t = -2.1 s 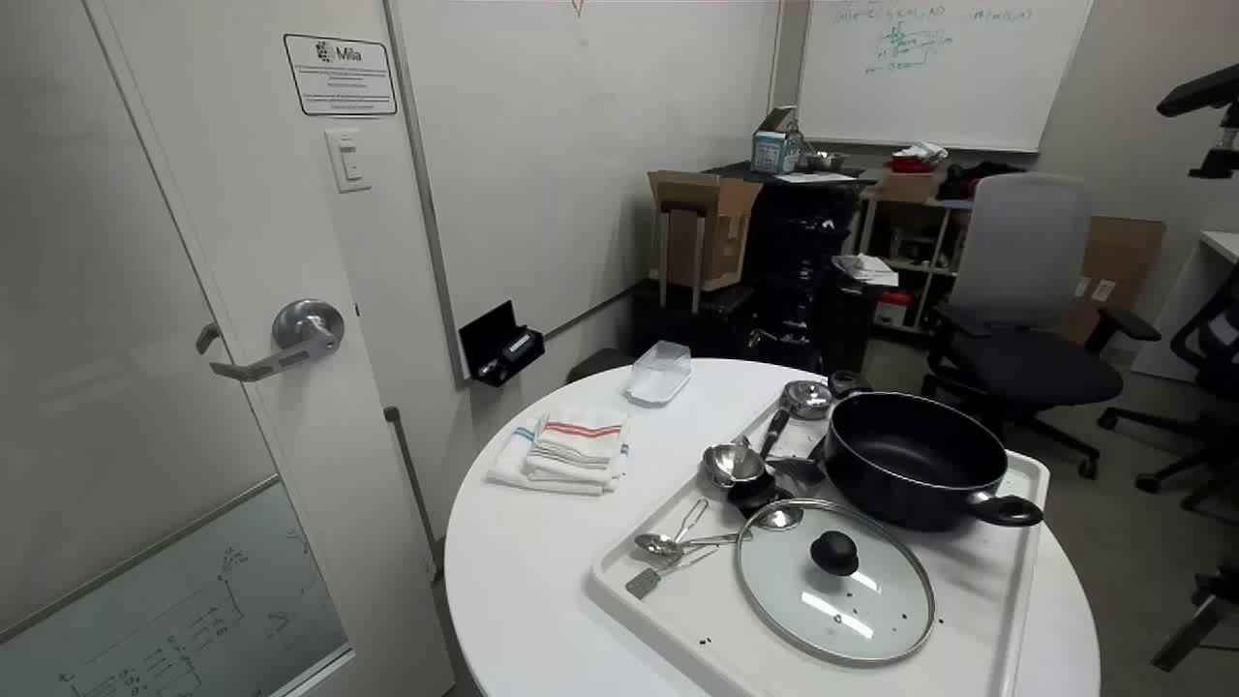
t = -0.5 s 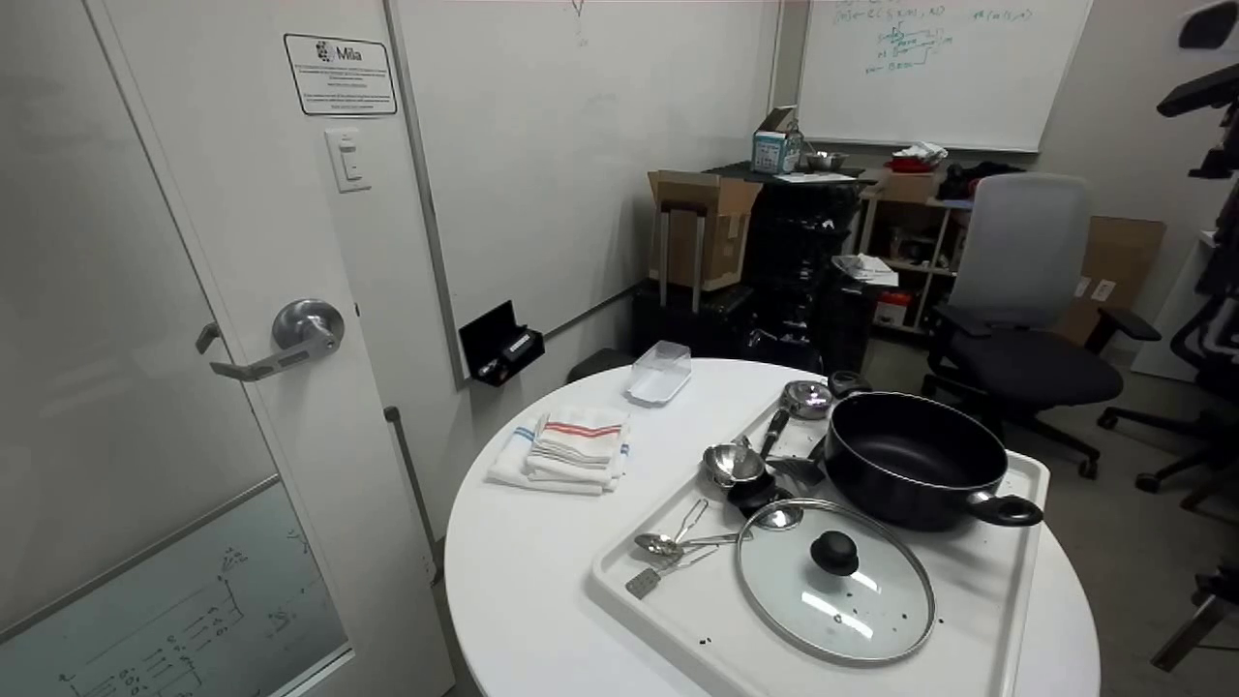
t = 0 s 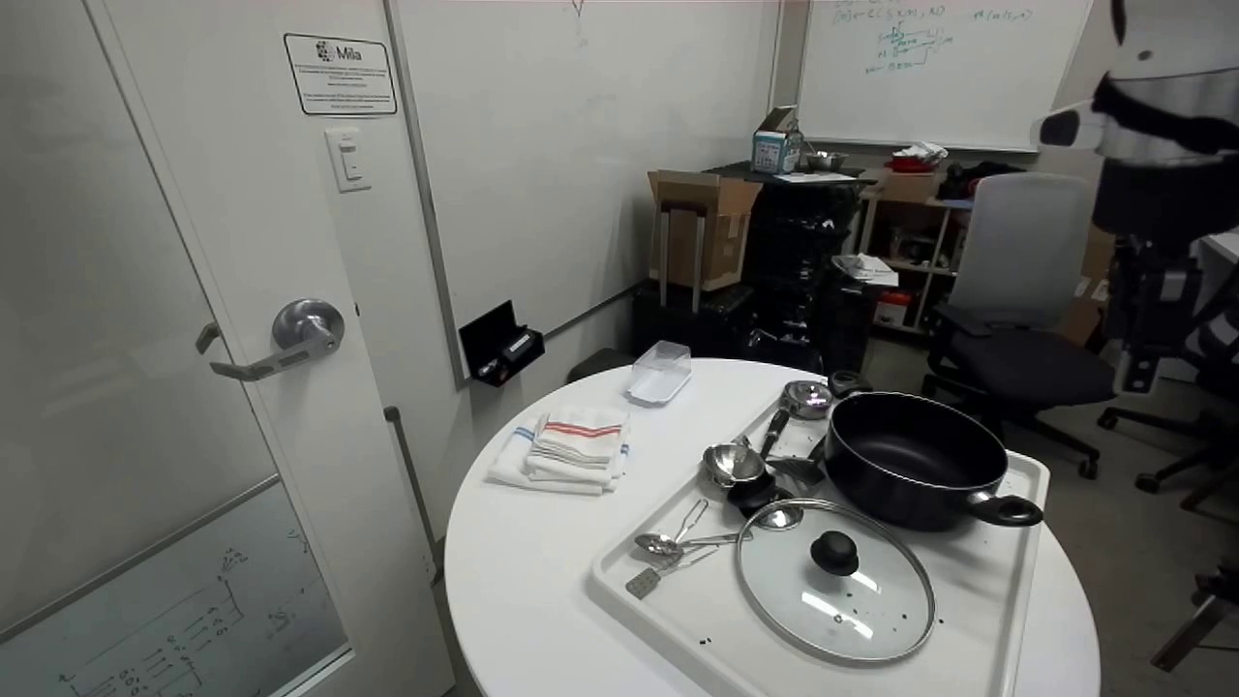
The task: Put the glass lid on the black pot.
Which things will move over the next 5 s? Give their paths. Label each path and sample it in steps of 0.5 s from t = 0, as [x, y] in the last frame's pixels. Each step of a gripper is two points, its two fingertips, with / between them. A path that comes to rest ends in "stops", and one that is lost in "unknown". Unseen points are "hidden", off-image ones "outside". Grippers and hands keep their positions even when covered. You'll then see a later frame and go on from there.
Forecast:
glass lid with black knob: [834, 579] [834, 579] [834, 579] [834, 579] [834, 579] [834, 579] [833, 577] [835, 575] [842, 570] [854, 557] [867, 540]
gripper: [1111, 335]/[1124, 387] [1012, 373]/[1019, 426] [928, 417]/[927, 467] [876, 461]/[873, 511] [850, 499]/[848, 553] [838, 517]/[836, 572] [830, 532]/[829, 566] [829, 532]/[828, 562] [836, 529]/[835, 559] [850, 517]/[851, 548] [861, 493]/[863, 524]

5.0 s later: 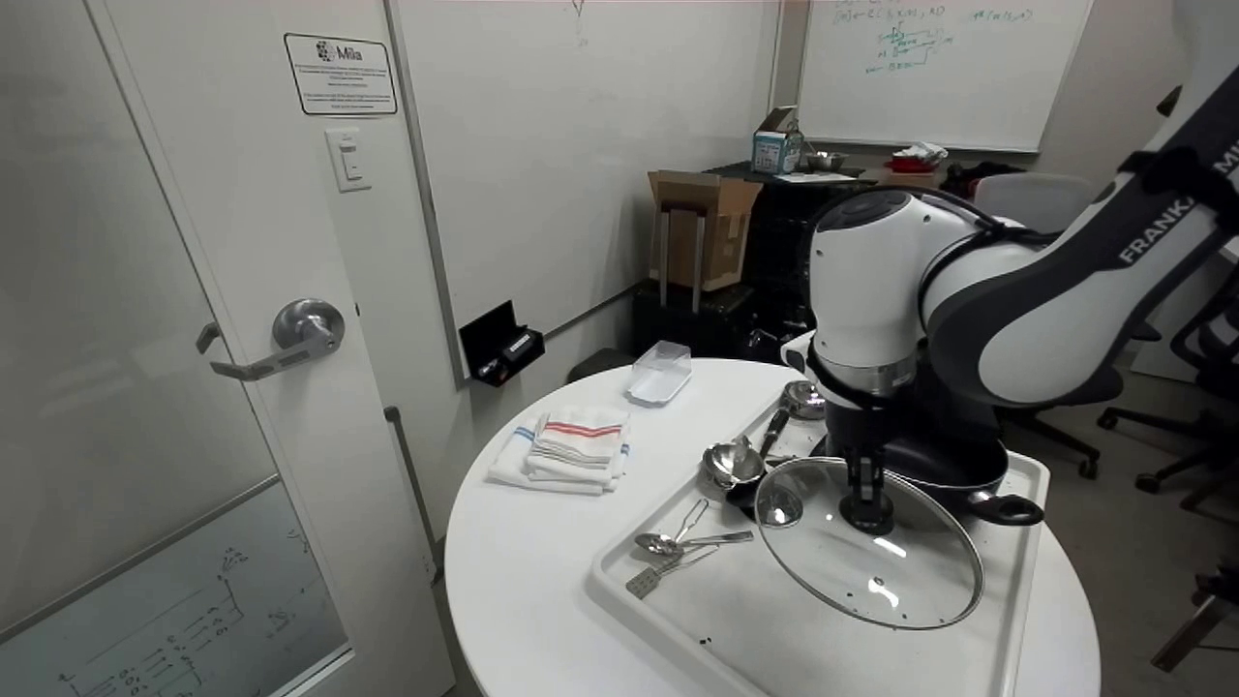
glass lid with black knob: [867, 540] [877, 493] [902, 449] [924, 431] [934, 423] [929, 425] [925, 424] [922, 429] stops
gripper: [861, 493]/[863, 524] [873, 448]/[871, 475] [902, 413]/[893, 433] [932, 394]/[917, 410] [943, 391]/[923, 404] [940, 396]/[916, 406] [936, 396]/[911, 405] [933, 403]/[907, 412] stops

